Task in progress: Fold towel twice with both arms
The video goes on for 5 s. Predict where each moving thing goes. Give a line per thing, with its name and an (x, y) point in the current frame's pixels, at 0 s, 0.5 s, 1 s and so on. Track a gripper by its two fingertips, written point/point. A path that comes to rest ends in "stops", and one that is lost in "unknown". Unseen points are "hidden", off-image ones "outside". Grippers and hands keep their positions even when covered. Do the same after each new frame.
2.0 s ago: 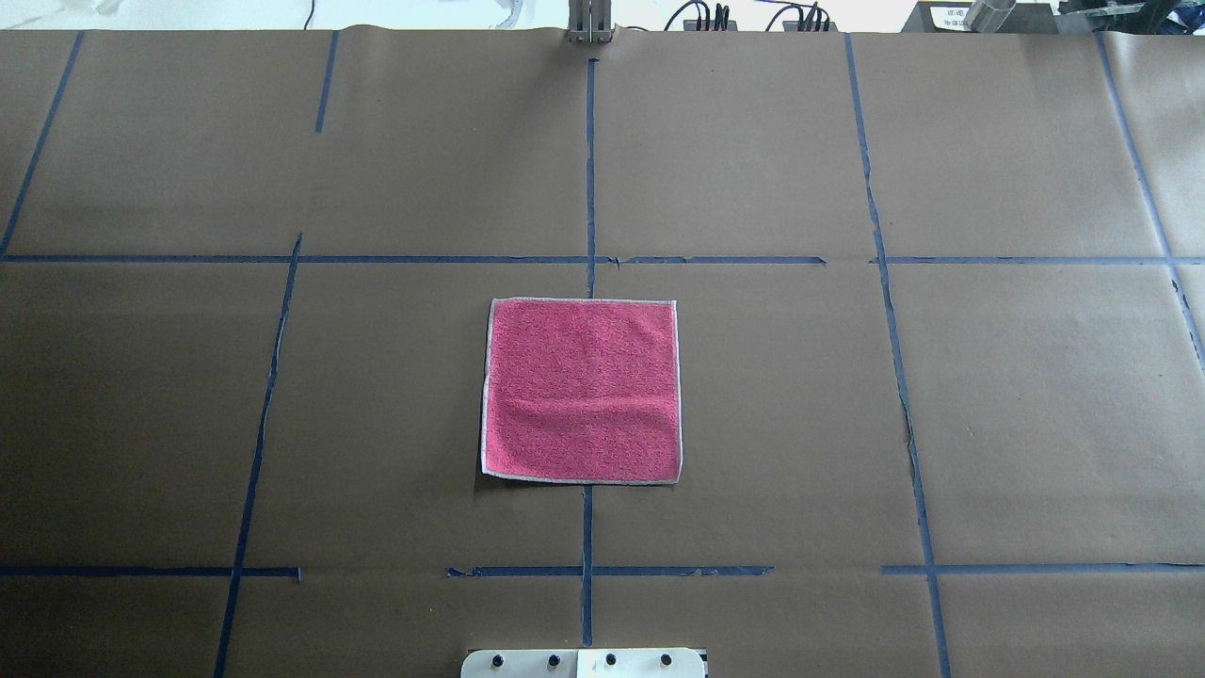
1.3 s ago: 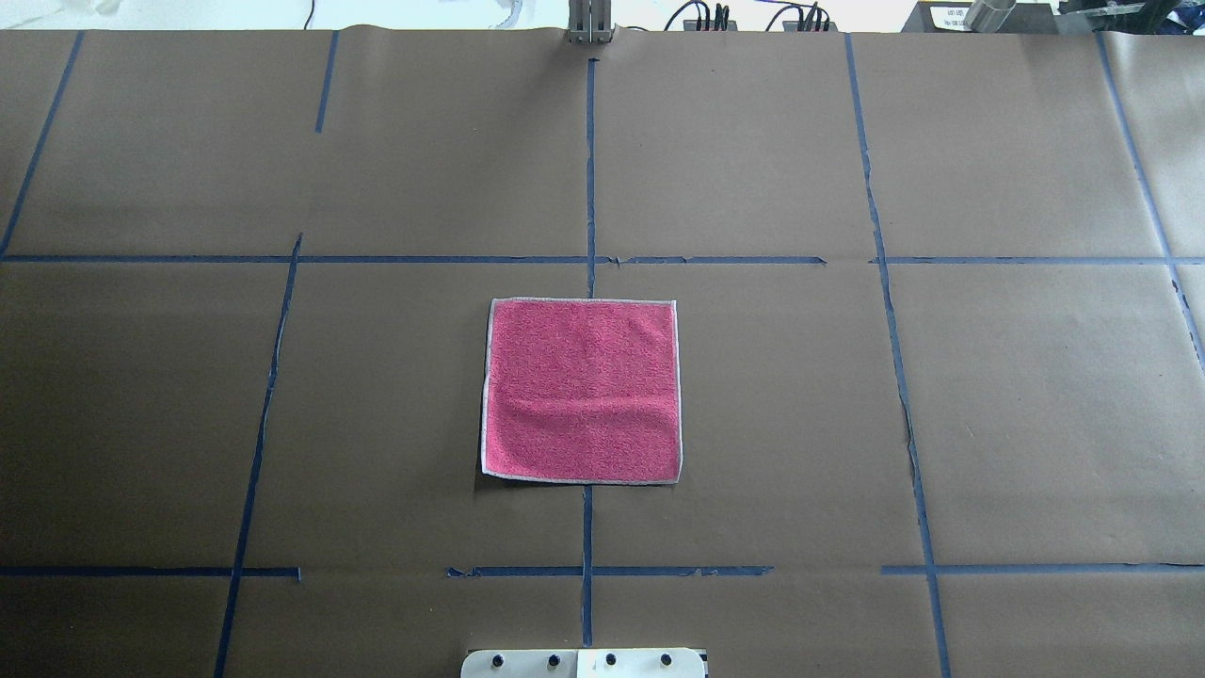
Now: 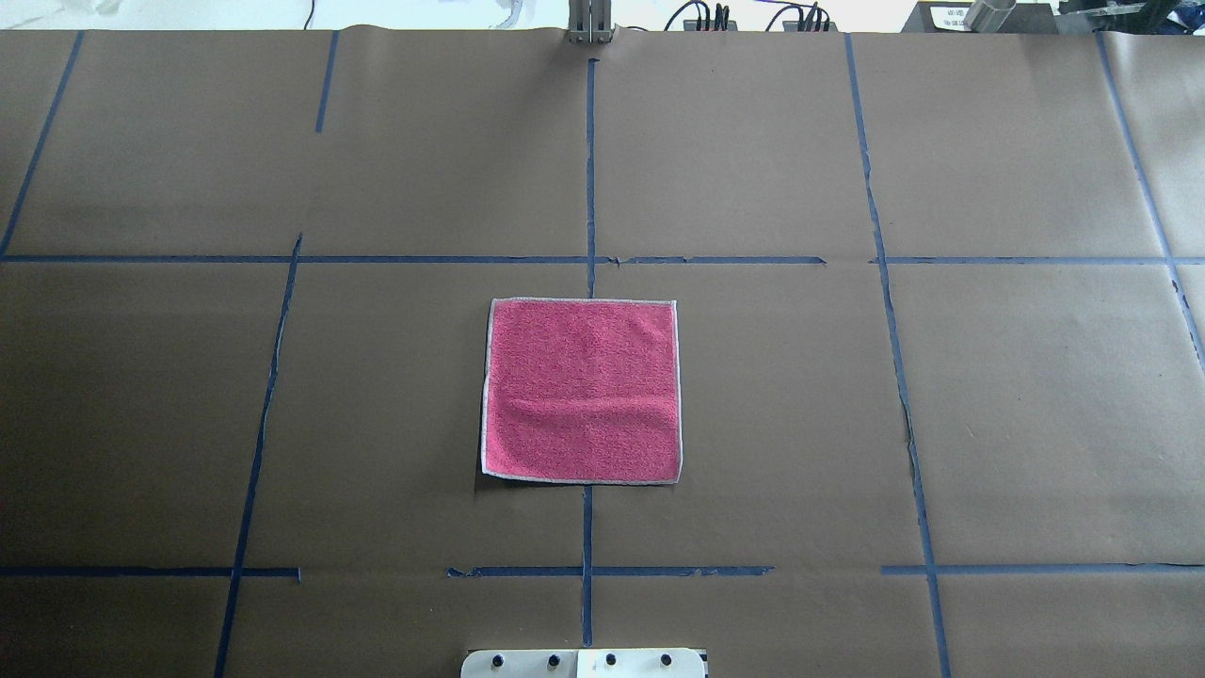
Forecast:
robot's left gripper: outside outside outside (70, 301)/(138, 302) (217, 327)/(289, 321) (278, 358)/(351, 348) (293, 363)/(366, 352) (294, 364)/(368, 353) (295, 363)/(369, 352) (303, 374)/(377, 360) (365, 431)/(438, 411)
robot's right gripper: outside (1179, 338)/outside (1047, 354)/(1113, 341) (848, 388)/(922, 391) (684, 432)/(757, 453) (640, 447)/(707, 475) (638, 448)/(699, 479) (645, 457)/(694, 482) (656, 464)/(679, 475) (665, 468)/(666, 468) (666, 461)/(666, 461)

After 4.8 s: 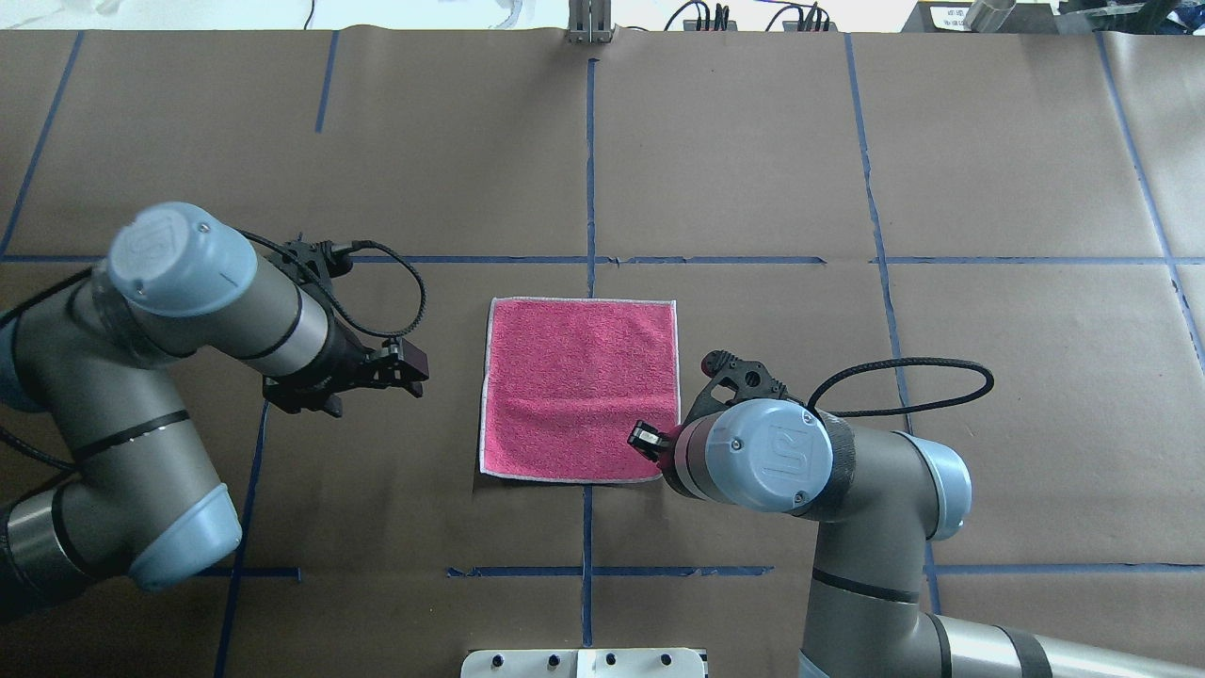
pink and grey towel: (582, 390) (582, 390) (582, 390) (582, 390) (587, 392) (598, 401) (605, 395) (605, 380) (603, 366) stops
robot's left gripper: (341, 409)/(415, 391) (411, 471)/(483, 449) (449, 478)/(516, 456) (478, 467)/(493, 463) (491, 464)/(492, 463) (499, 463)/(499, 463) (509, 447)/(509, 447) (517, 396)/(517, 396) (509, 360)/(510, 359) (514, 344)/(514, 344) (514, 330)/(515, 330)
robot's right gripper: (665, 462)/(665, 463) (667, 461)/(667, 461) (667, 461)/(668, 461) (667, 459)/(667, 459) (673, 460)/(673, 460) (692, 479)/(693, 479) (693, 466)/(693, 466) (695, 397)/(695, 398) (691, 356)/(692, 356) (682, 330)/(683, 330) (686, 326)/(686, 326)

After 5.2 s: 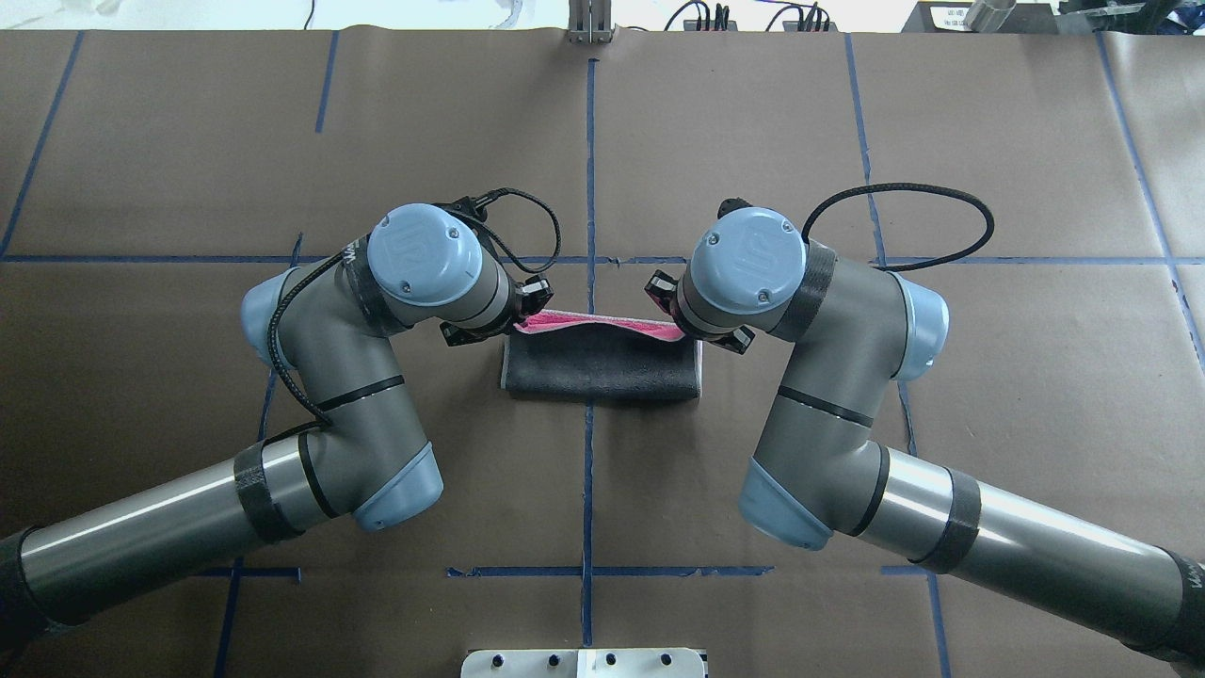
pink and grey towel: (602, 358) (601, 352) (601, 352) (601, 352) (601, 352) (601, 352) (601, 352) (599, 354) (608, 352) (632, 353) (651, 352)
robot's left gripper: (508, 328)/(518, 323) (487, 321)/(531, 298) (487, 319)/(536, 292) (485, 373)/(536, 340) (485, 396)/(534, 362) (480, 401)/(526, 370) (484, 404)/(524, 378) (506, 393)/(509, 391) (517, 386)/(517, 385) (572, 361)/(573, 360) (652, 358)/(653, 358)
robot's right gripper: (687, 324)/(688, 325) (676, 310)/(708, 331) (676, 305)/(737, 345) (721, 299)/(787, 338) (734, 299)/(801, 337) (732, 300)/(799, 338) (728, 298)/(795, 336) (728, 298)/(795, 336) (739, 292)/(806, 331) (852, 255)/(922, 293) (936, 254)/(1009, 288)

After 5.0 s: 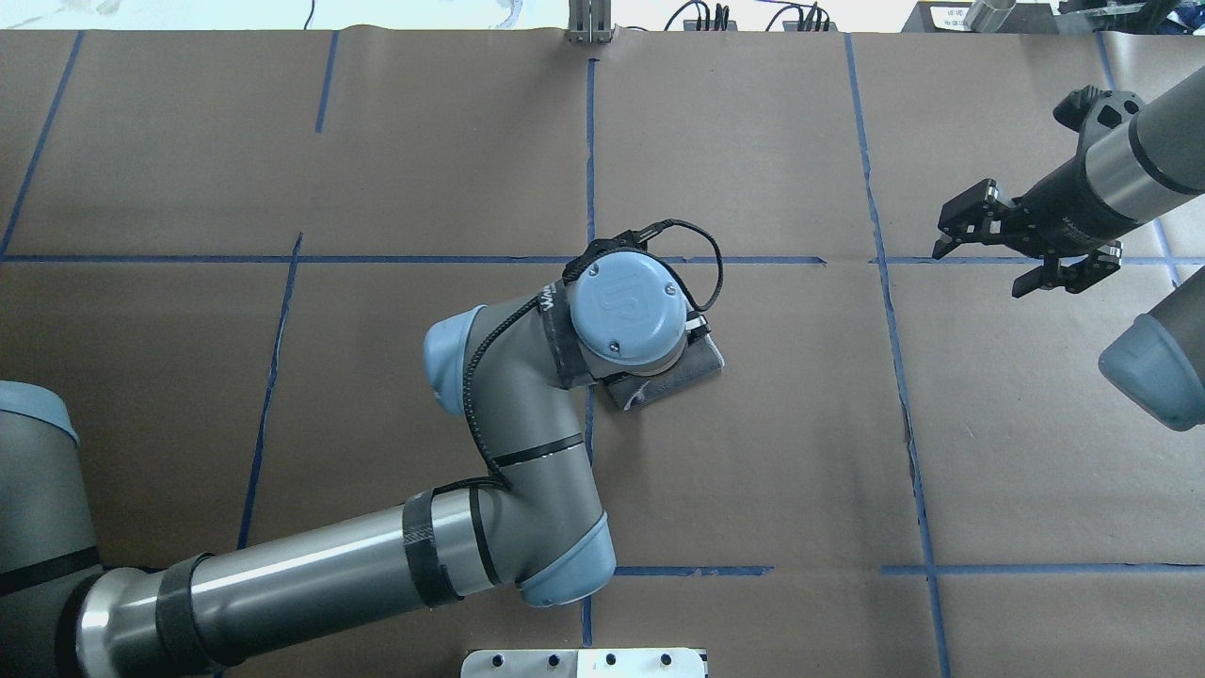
pink and grey towel: (651, 352) (666, 341) (674, 328) (678, 318) stops
robot's left gripper: (652, 358)/(653, 358) (686, 348)/(687, 347) (703, 321)/(704, 321) (718, 292)/(728, 287) (707, 284)/(764, 262) (662, 273)/(731, 245) (479, 268)/(553, 257) (229, 259)/(301, 268) outside/(24, 266) outside outside
robot's right gripper: (936, 254)/(1009, 288) (946, 258)/(1019, 292) (952, 259)/(1026, 294) (956, 261)/(1031, 296) (959, 261)/(1034, 297) (972, 262)/(1047, 297) (996, 261)/(1072, 288) (1097, 273)/(1174, 285) outside outside outside

